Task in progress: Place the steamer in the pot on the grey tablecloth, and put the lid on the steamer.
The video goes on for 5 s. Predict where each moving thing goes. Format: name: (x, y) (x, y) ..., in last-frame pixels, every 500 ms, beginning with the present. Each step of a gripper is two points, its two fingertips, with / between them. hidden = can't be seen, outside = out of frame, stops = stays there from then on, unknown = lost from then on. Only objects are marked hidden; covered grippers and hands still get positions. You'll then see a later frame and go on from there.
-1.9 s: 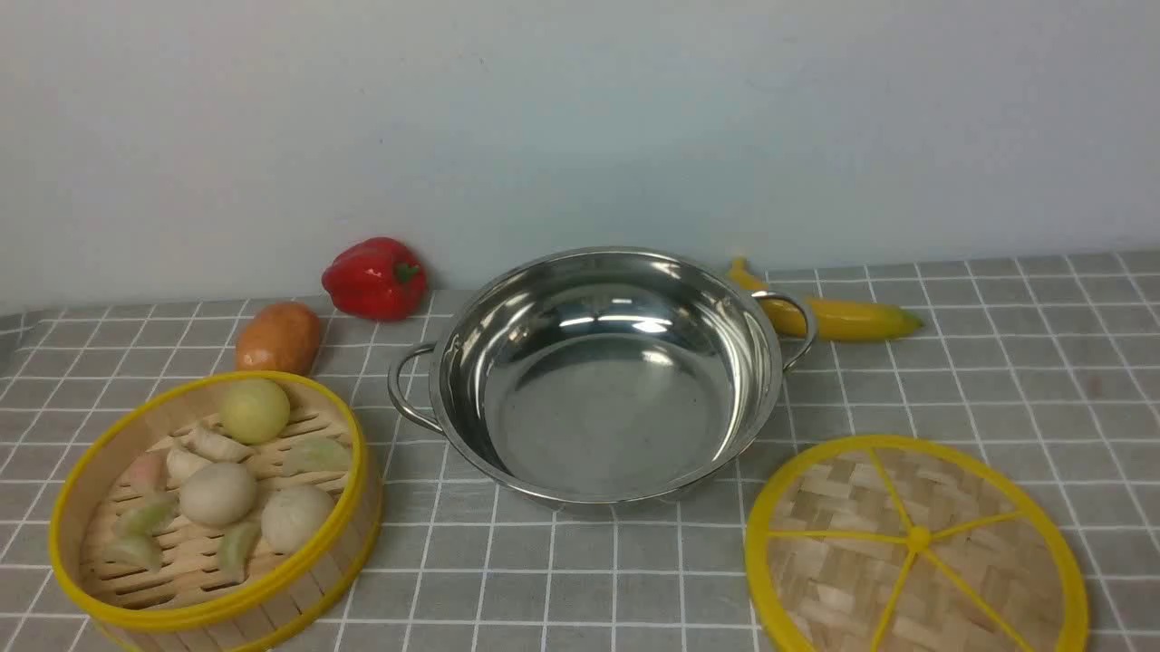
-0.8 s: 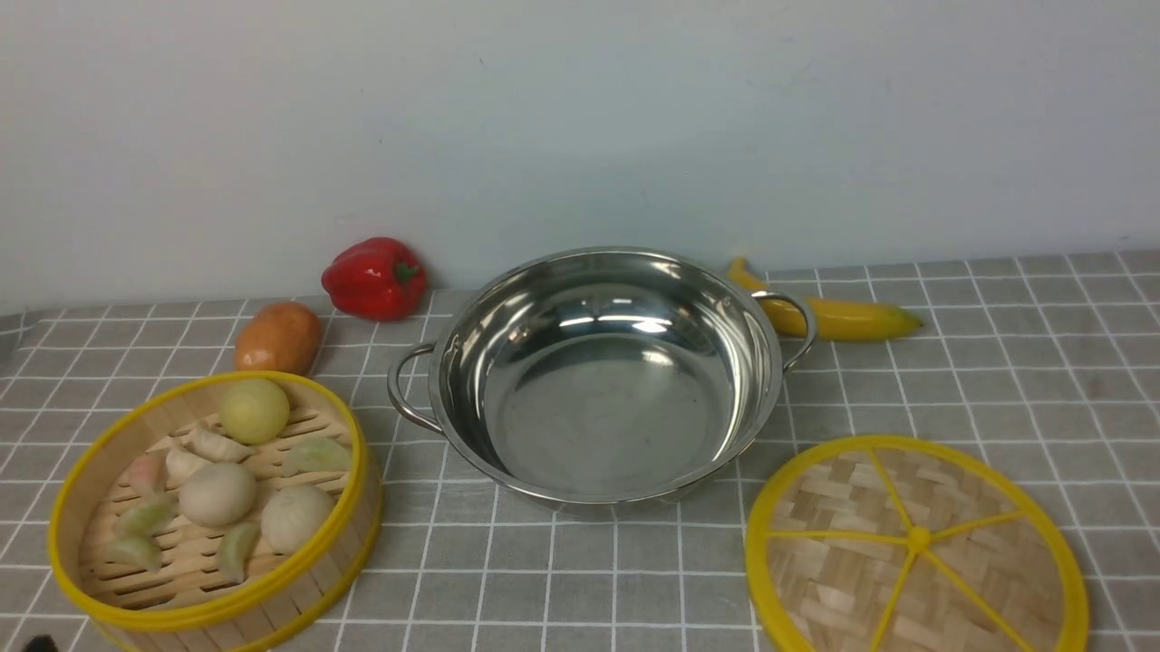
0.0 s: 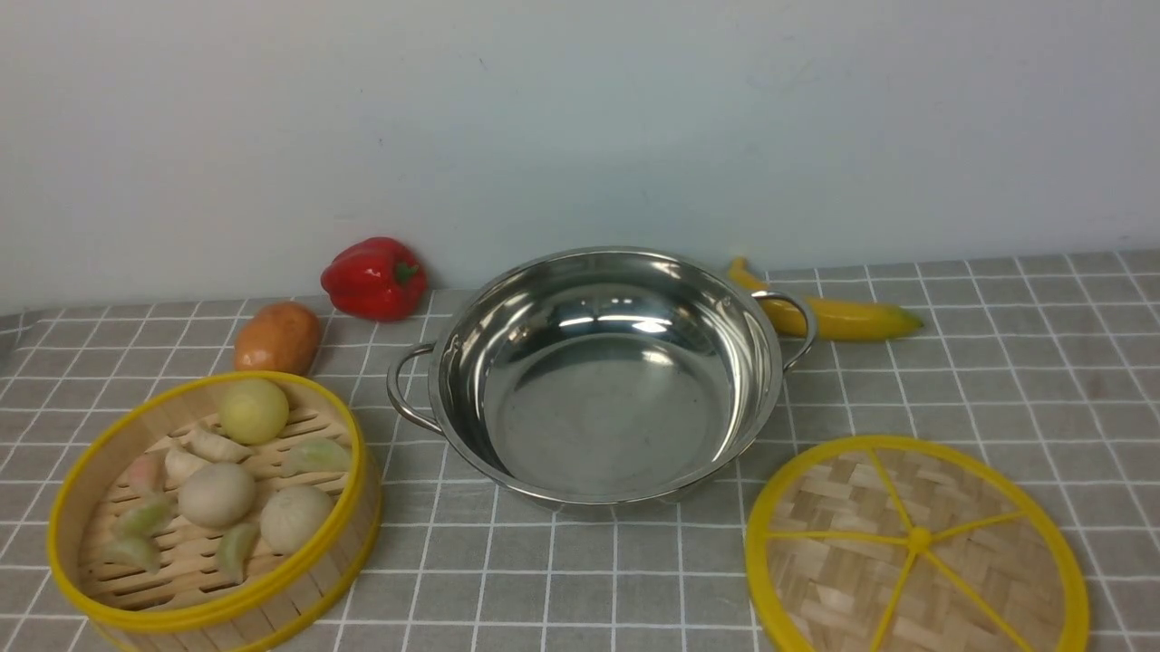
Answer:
bamboo steamer basket with dumplings: (216, 514) (216, 514) (216, 514) (216, 514) (216, 514) (216, 514) (216, 514) (130, 438) (475, 327) (613, 322) (604, 368)
robot's left gripper: outside outside (26, 229)/(79, 224) (243, 450)/(274, 433) outside/(24, 439) (26, 527)/(67, 513) (62, 550)/(80, 543) outside (334, 255)/(341, 256) (491, 271)/(497, 272) (488, 318)/(493, 319)

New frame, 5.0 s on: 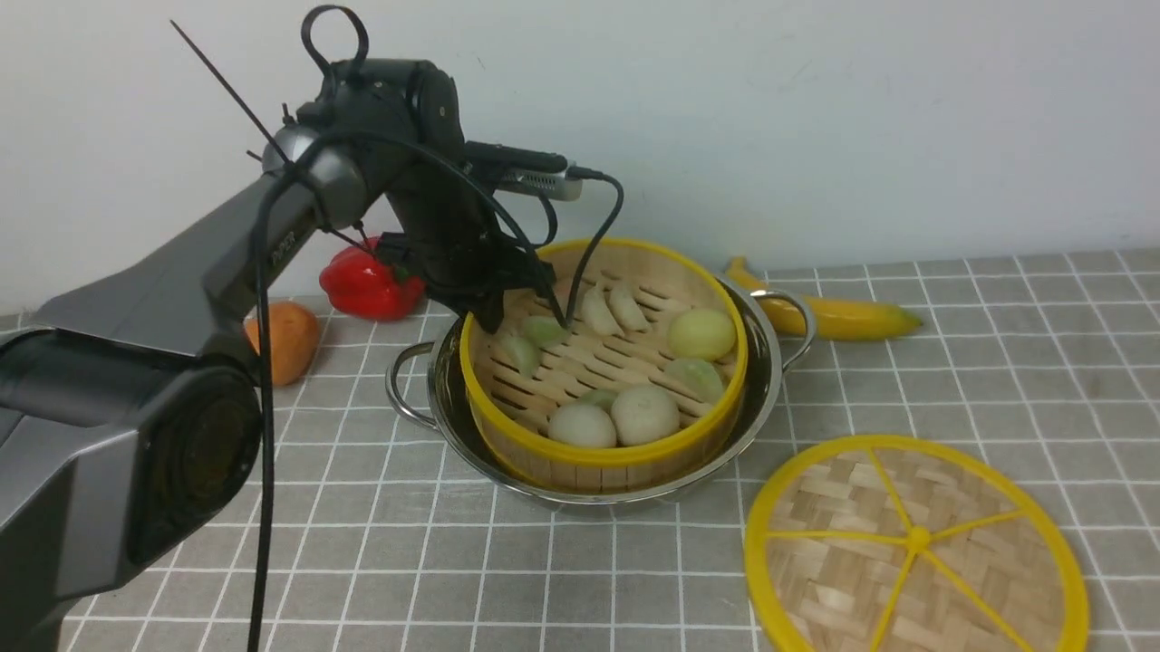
woven lid with yellow rim: (917, 554) (917, 554) (917, 554) (917, 554) (917, 554) (924, 558) (941, 568) (932, 509) (723, 308) (604, 313) (618, 337)
robot's left gripper: (488, 318)/(493, 319) (492, 331)/(510, 335) (458, 119)/(526, 129) outside outside (20, 452)/(20, 453) (42, 434)/(43, 435) (40, 434)/(46, 436) (29, 431)/(35, 433) stops
robot's right gripper: outside outside (1157, 322)/outside (835, 302)/(868, 294) (904, 431)/(939, 417) (907, 530)/(941, 515) (899, 546)/(931, 533) (958, 452)/(981, 443) (731, 198)/(752, 192) (604, 271)/(623, 263) (609, 288)/(627, 280)

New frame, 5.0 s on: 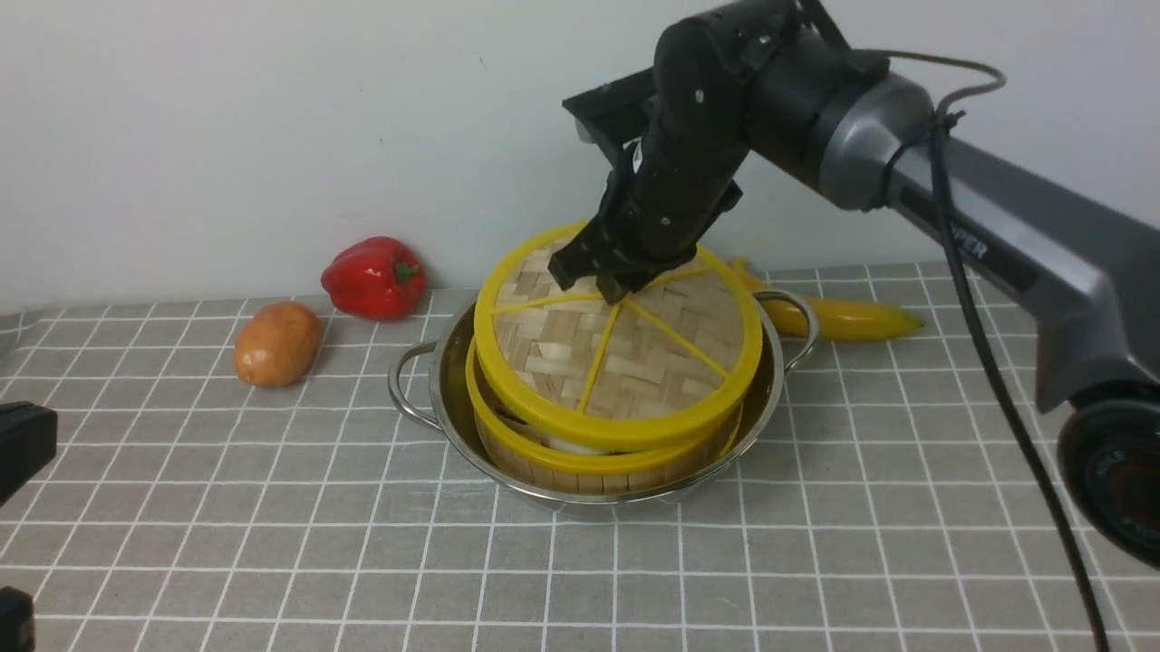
woven lid with yellow rim: (618, 337) (609, 360) stops
robot's right gripper: (609, 288)/(627, 280) (597, 307)/(615, 300) (595, 309)/(611, 300) (589, 315)/(605, 305) (588, 316)/(603, 306) (587, 313)/(603, 303) (592, 304)/(608, 295) (588, 308)/(603, 299) (587, 312)/(603, 304) (580, 311)/(604, 297) (552, 166)/(609, 142)

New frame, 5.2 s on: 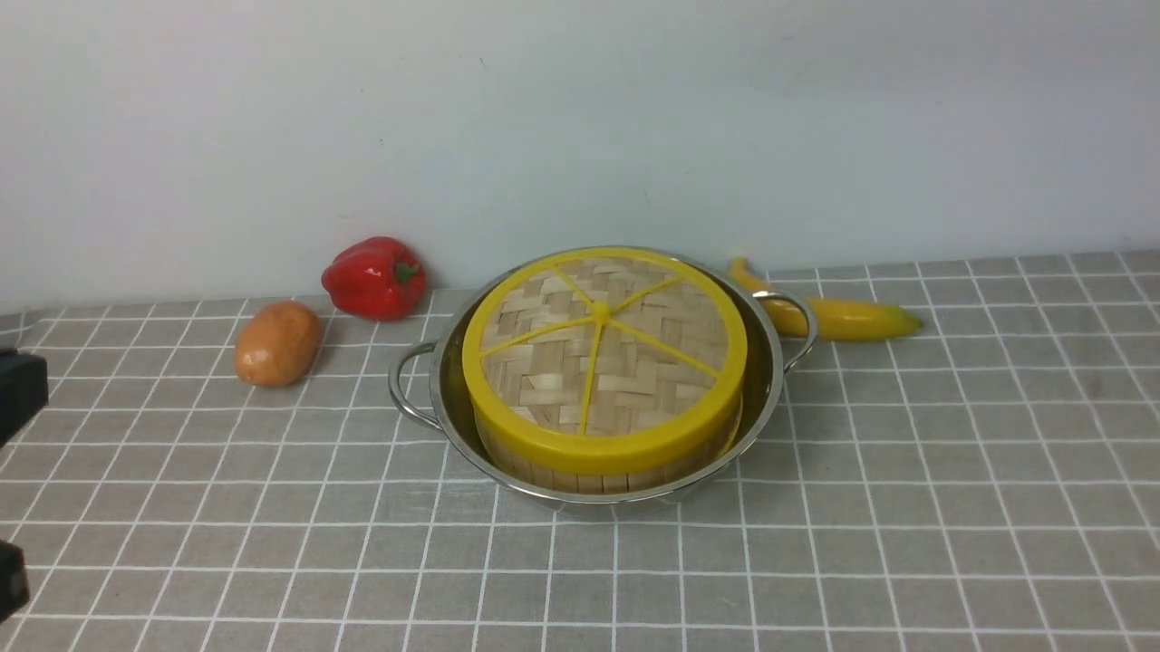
robot's left gripper: (12, 377)/(24, 381) (1, 351)/(22, 358) outside/(25, 359) outside/(30, 361) outside/(33, 362) outside/(36, 363) outside/(24, 363) outside/(19, 614) outside stops
robot's right gripper: outside (1125, 165)/(1158, 145) (1105, 331)/(1105, 331) outside outside outside outside stops

